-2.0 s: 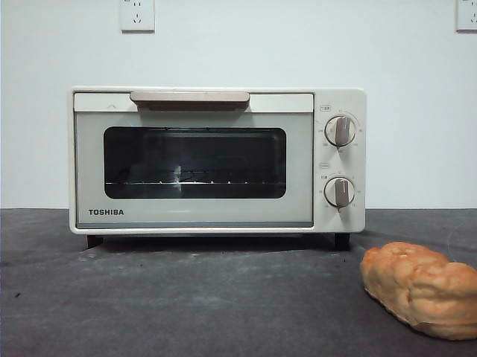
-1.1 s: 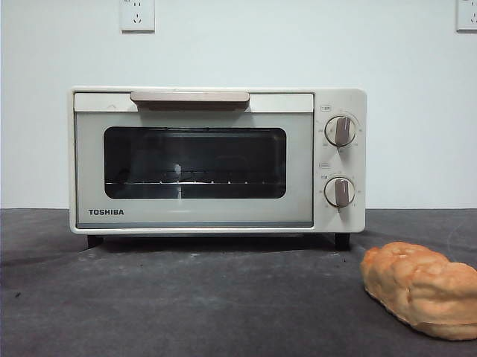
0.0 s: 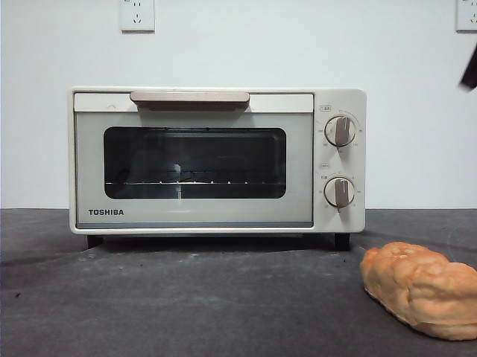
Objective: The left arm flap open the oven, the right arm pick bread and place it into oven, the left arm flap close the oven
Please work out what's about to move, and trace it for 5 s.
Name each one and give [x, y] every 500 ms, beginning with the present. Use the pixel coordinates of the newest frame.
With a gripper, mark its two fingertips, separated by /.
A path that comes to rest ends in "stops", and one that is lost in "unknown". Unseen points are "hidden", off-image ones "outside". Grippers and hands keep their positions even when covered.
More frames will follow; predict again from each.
golden bread loaf: [424, 290] [424, 290] [424, 289] [418, 247] [424, 122] [430, 65] stops
oven door with glass window: [194, 160] [194, 160] [194, 160] [194, 160] [194, 160] [194, 160] [194, 160] [194, 160] [193, 160] [189, 183] [186, 251]
left gripper: outside outside outside outside [85, 14]/[91, 8] [144, 38]/[151, 33] [170, 79]/[176, 76] [182, 93]/[188, 91] [191, 97]/[197, 94] [195, 120]/[202, 115] [165, 131]/[175, 127]
right gripper: [464, 87]/[476, 97] [380, 216]/[448, 223] [370, 282]/[436, 271] [377, 237]/[429, 227] [387, 112]/[438, 101] [396, 56]/[449, 43] [399, 50]/[452, 36] stops

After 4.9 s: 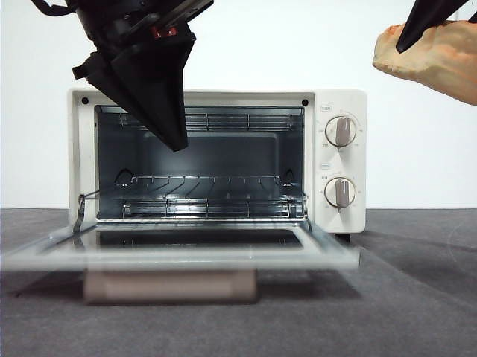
golden bread loaf: [432, 60] [422, 73] [286, 109] [233, 141] [235, 165] [227, 173] stops
left gripper: [176, 150]/[186, 146] [124, 59]/[135, 54] outside outside outside outside outside outside outside outside [19, 266]/[26, 261]
right gripper: [399, 51]/[452, 37] [385, 63]/[440, 49] [257, 90]/[304, 95] [218, 120]/[253, 131] [222, 147]/[261, 157] [230, 135]/[293, 144] [305, 62]/[374, 50] [375, 33]/[446, 14] [418, 12]/[476, 0] [423, 10]/[476, 0] [423, 10]/[476, 0]

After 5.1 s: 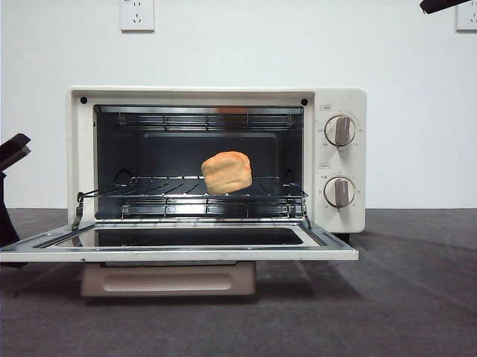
golden bread loaf: [227, 173] [228, 172] [230, 156] [232, 160] [232, 165] stops
oven door with glass window: [186, 248] [187, 243] [187, 175] [192, 158] stops
left gripper: [19, 266]/[26, 261] [32, 270]/[39, 262] [65, 212]/[70, 206] [77, 167]/[81, 160] [74, 136]/[78, 130] [47, 76]/[52, 70] [26, 10]/[33, 4] outside outside outside outside
right gripper: [423, 10]/[476, 0] [423, 10]/[476, 0] [423, 10]/[476, 0] [424, 10]/[476, 0] [431, 13]/[476, 0] [438, 13]/[476, 0] [437, 7]/[476, 0] [437, 7]/[476, 0] outside outside outside

